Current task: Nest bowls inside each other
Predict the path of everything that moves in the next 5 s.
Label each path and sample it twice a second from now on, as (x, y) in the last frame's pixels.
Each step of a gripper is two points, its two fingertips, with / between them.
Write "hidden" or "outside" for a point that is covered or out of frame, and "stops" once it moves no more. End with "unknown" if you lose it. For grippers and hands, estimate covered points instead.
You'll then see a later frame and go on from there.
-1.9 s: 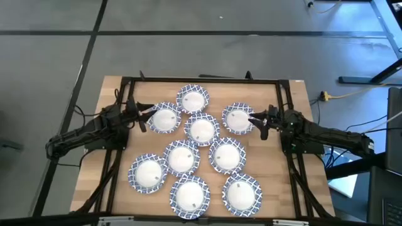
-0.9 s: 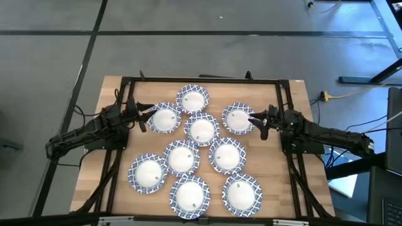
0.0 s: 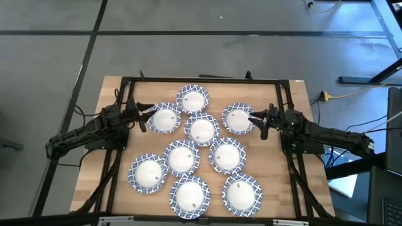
blue patterned paper bowl: (239, 118) (239, 118) (239, 118) (239, 118) (239, 118) (239, 118) (239, 118) (239, 118) (239, 118) (234, 115) (227, 112)
robot's right gripper: (249, 119)/(250, 114) (251, 110)/(254, 105) (252, 107)/(256, 102) (251, 110)/(255, 102) (253, 113)/(257, 102) (250, 123)/(256, 112) (244, 132)/(245, 124) (245, 135)/(245, 130) (244, 136)/(243, 130) (243, 133)/(243, 131) (238, 127)/(238, 126)

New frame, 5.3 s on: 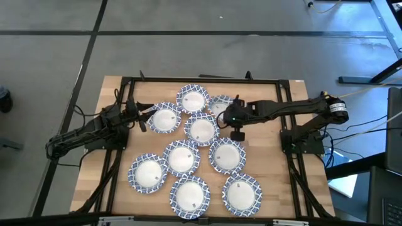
blue patterned paper bowl: (224, 110) (214, 118) (204, 127) (201, 128) stops
robot's right gripper: (229, 122)/(229, 122) (214, 136)/(214, 136) (209, 142)/(209, 141) (210, 143)/(209, 138) (218, 138)/(217, 133) (230, 140)/(230, 135) (231, 144)/(231, 139) (231, 142)/(231, 137) (231, 146)/(231, 139) stops

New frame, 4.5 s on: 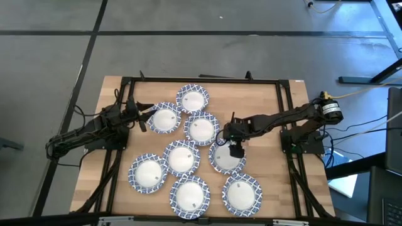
blue patterned paper bowl: (201, 128) (201, 128) (201, 128) (201, 127) (200, 126) (200, 127) (200, 128) (204, 132) (206, 135) stops
blue patterned paper bowl: (227, 156) (227, 156) (227, 156) (227, 153) (224, 148) (214, 140) (204, 132) stops
robot's right gripper: (229, 147)/(230, 136) (228, 147)/(230, 138) (228, 144)/(229, 138) (228, 141)/(228, 140) (227, 135)/(227, 135) (213, 116)/(213, 116) (201, 113)/(201, 112) (207, 118)/(207, 118) (207, 121)/(207, 115) (215, 125)/(215, 117) (231, 155)/(229, 146)

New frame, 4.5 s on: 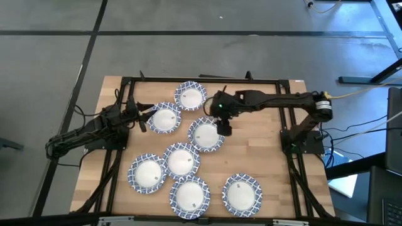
blue patterned paper bowl: (242, 195) (242, 195) (242, 195) (242, 195) (241, 193) (239, 187) (237, 180) (220, 152) (207, 131) (206, 135) (205, 135)
robot's right gripper: (215, 125)/(215, 117) (231, 155)/(229, 146) (243, 177)/(241, 168) (244, 178)/(244, 170) (244, 180)/(244, 173) (243, 179)/(243, 177) (239, 165)/(239, 165) (222, 134)/(222, 134) (214, 116)/(214, 115) (211, 122)/(211, 122) (210, 123)/(210, 118)

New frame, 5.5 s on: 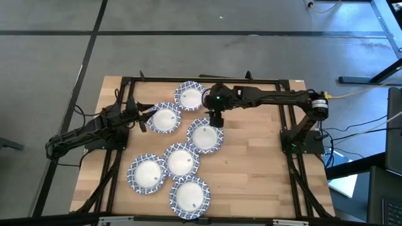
robot's left gripper: (154, 105)/(157, 110) (156, 108)/(158, 113) (156, 106)/(157, 111) (155, 105)/(157, 111) (158, 109)/(160, 117) (161, 114)/(163, 123) (165, 127)/(165, 136) (164, 130)/(164, 138) stops
robot's right gripper: (206, 113)/(206, 105) (219, 108)/(220, 100) (230, 112)/(232, 104) (230, 111)/(232, 104) (239, 106)/(242, 99) (241, 108)/(243, 102) stops

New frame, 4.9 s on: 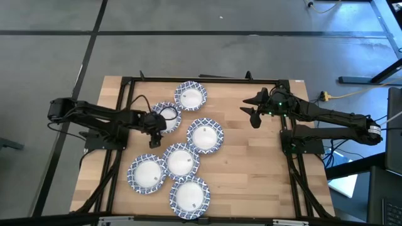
blue patterned paper bowl: (165, 117) (164, 117) (173, 114) (182, 110) (197, 120) (205, 129) stops
robot's left gripper: (162, 129)/(163, 136) (162, 130)/(163, 134) (165, 130)/(165, 130) (179, 122)/(179, 122) (196, 133)/(196, 133) (201, 141)/(201, 141) (202, 140)/(201, 142) (202, 138)/(201, 144) (203, 134)/(201, 141) (202, 127)/(201, 134) (186, 109)/(186, 116)

